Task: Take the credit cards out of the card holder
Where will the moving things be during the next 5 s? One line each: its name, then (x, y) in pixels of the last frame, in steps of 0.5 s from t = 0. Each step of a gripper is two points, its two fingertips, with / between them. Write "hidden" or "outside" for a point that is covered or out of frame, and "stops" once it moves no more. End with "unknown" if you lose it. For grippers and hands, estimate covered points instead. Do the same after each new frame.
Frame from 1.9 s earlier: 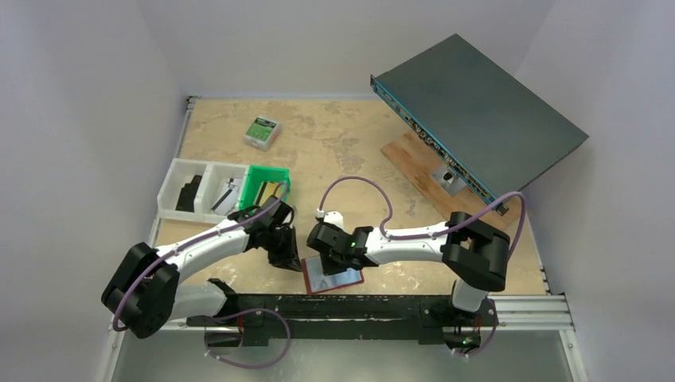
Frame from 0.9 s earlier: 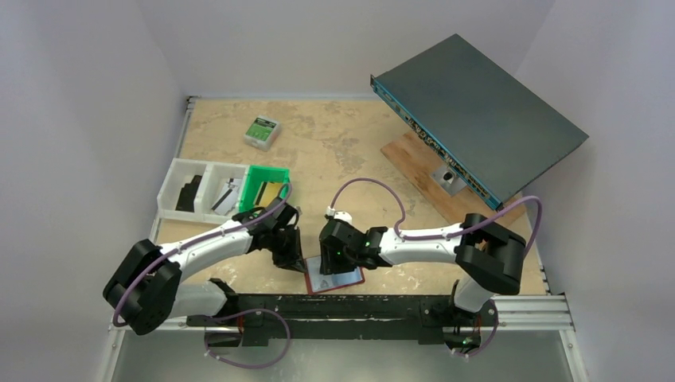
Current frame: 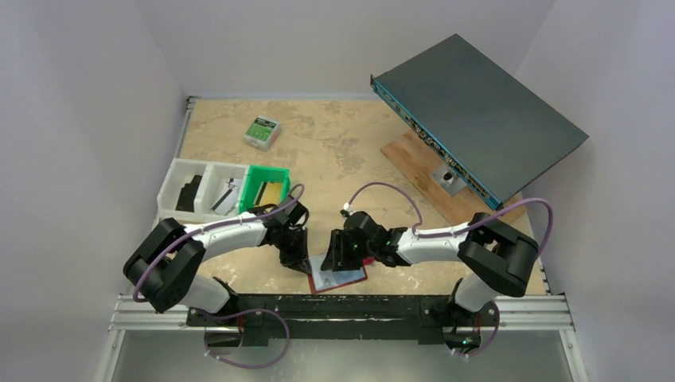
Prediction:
robot's left gripper: (311, 272)/(311, 272) (316, 268)/(316, 268) (321, 265)/(321, 265) (329, 267)/(329, 267) (335, 268)/(335, 268) (328, 270)/(328, 270) (325, 269)/(325, 269) (322, 268)/(322, 268) (312, 259)/(313, 259) (337, 261)/(339, 260) (338, 266)/(340, 266)
robot's right gripper: (323, 269)/(331, 269) (320, 269)/(330, 270) (321, 268)/(337, 270) (324, 270)/(339, 272) (335, 266)/(342, 268) (339, 264)/(348, 267) (346, 267)/(354, 270) (354, 269)/(357, 270) (356, 270)/(356, 270) stops

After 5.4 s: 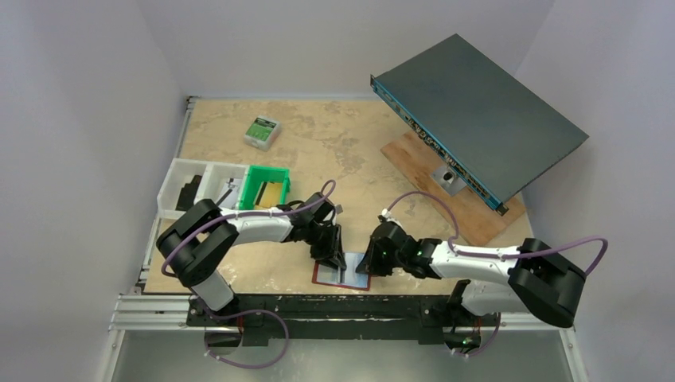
silver card with black stripe: (347, 268) (344, 267) (340, 266) (327, 263) (305, 234) (275, 215) (242, 200) (227, 195) (227, 195) (227, 195) hidden
robot's left gripper: (341, 268)/(345, 267) (342, 268)/(342, 268) (335, 265)/(335, 265) (321, 263)/(321, 263) (309, 241)/(309, 241) (239, 186)/(239, 186) (220, 180)/(220, 180) (213, 183)/(228, 182) (206, 175)/(232, 171) (243, 195)/(271, 192) (269, 234)/(294, 233)
robot's right gripper: (358, 270)/(358, 270) (358, 270)/(358, 270) (359, 269)/(359, 269) (362, 267)/(363, 267) (343, 246)/(368, 252) (338, 241)/(364, 243) (341, 242)/(367, 243) (344, 243)/(370, 244) (344, 243)/(371, 244) (347, 242)/(374, 245) (345, 253)/(373, 256)

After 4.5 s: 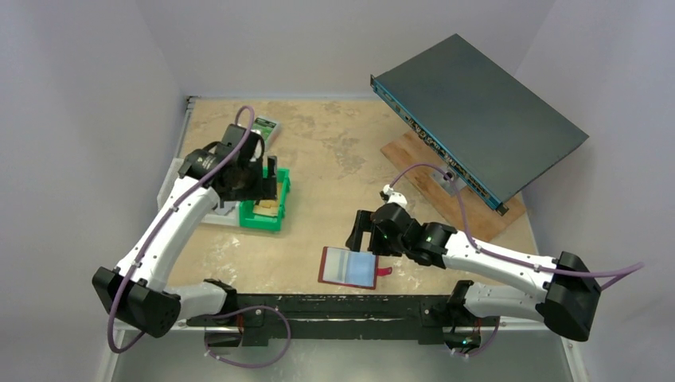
red card holder: (349, 268) (349, 268) (349, 268) (349, 268) (350, 268) (357, 268) (361, 268) (363, 268) (360, 266) (352, 267) (351, 268)
robot's left gripper: (248, 199)/(275, 197) (269, 235)/(293, 234) (268, 234)/(293, 233) (266, 235)/(291, 234) (265, 237)/(290, 234) (265, 238)/(290, 236) (265, 240)/(290, 238) (266, 240)/(291, 237) (272, 242)/(295, 239) (296, 254)/(309, 251) (319, 262)/(324, 260)
robot's right gripper: (348, 243)/(375, 246) (344, 254)/(371, 257) (326, 256)/(348, 257) (318, 259)/(337, 258) (317, 264)/(336, 262) (331, 266)/(350, 265) (335, 263)/(354, 262) (339, 264)/(357, 263) (343, 264)/(343, 264) stops

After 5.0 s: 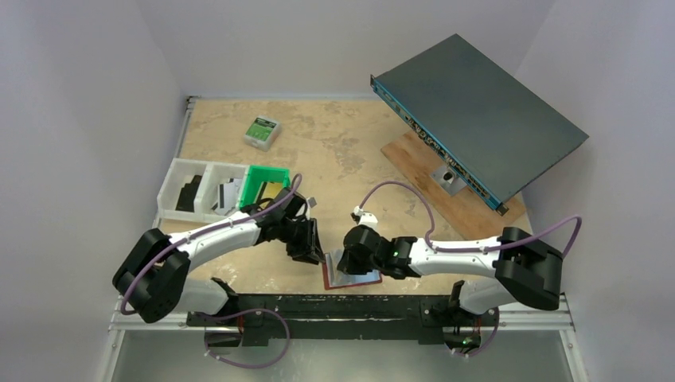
gold card: hidden hidden hidden hidden (353, 268) (353, 268) (353, 268) (351, 268) (347, 266) (339, 265) (329, 261)
robot's left gripper: (320, 262)/(325, 261) (330, 264)/(331, 264) (333, 270)/(333, 270) (340, 267)/(340, 267) (351, 268)/(351, 268) (343, 266)/(344, 266) (341, 268)/(343, 268) (344, 270)/(347, 269) (342, 266)/(342, 266) (333, 264)/(333, 264) (325, 261)/(325, 261)
robot's right gripper: (339, 266)/(339, 266) (341, 263)/(341, 263) (339, 265)/(340, 265) (349, 262)/(354, 263) (361, 261)/(369, 263) (360, 260)/(364, 261) (363, 268)/(363, 268) (360, 268)/(360, 268) stops

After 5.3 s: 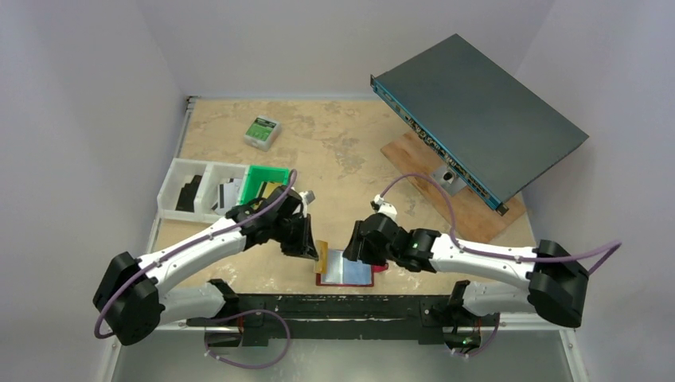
gold card: (322, 257) (280, 207) (270, 198) (268, 201) (269, 199) hidden hidden hidden (270, 197) stops
robot's left gripper: (317, 256)/(317, 256) (275, 204)/(275, 204) (260, 187)/(260, 187) (262, 193)/(263, 193) (257, 187)/(271, 189) (255, 185)/(282, 186) (277, 227)/(301, 226) (279, 246)/(302, 243) (278, 251)/(301, 248) (282, 255)/(304, 252) (302, 264)/(317, 260)
robot's right gripper: (345, 254)/(358, 256) (336, 241)/(362, 244) (339, 243)/(365, 246) (341, 242)/(368, 245) (341, 243)/(368, 246) (342, 246)/(369, 249) (335, 255)/(360, 256) (320, 261)/(342, 259) (322, 262)/(337, 260) (335, 263)/(335, 263) (338, 259)/(338, 259)

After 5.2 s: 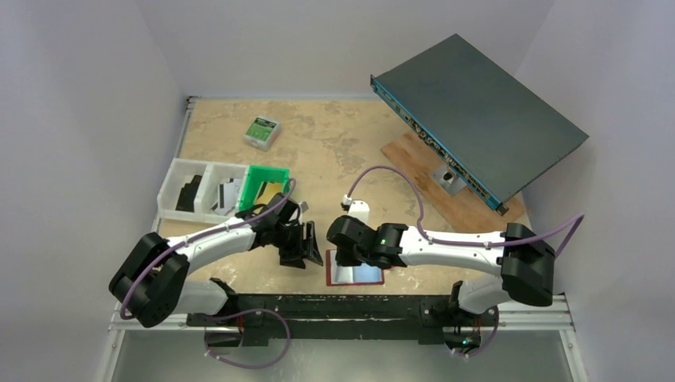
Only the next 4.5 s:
red card holder: (354, 267) (354, 267) (349, 262) (343, 258) (337, 254) (327, 254) (311, 253) (311, 251) (314, 252) (316, 254)
robot's left gripper: (307, 267)/(322, 263) (306, 264)/(320, 260) (304, 267)/(318, 263) (313, 266)/(326, 262) (317, 263)/(324, 260) (312, 258)/(312, 258) (296, 259)/(296, 259) (295, 256)/(295, 256) (298, 254)/(306, 253) (316, 248)/(326, 246)

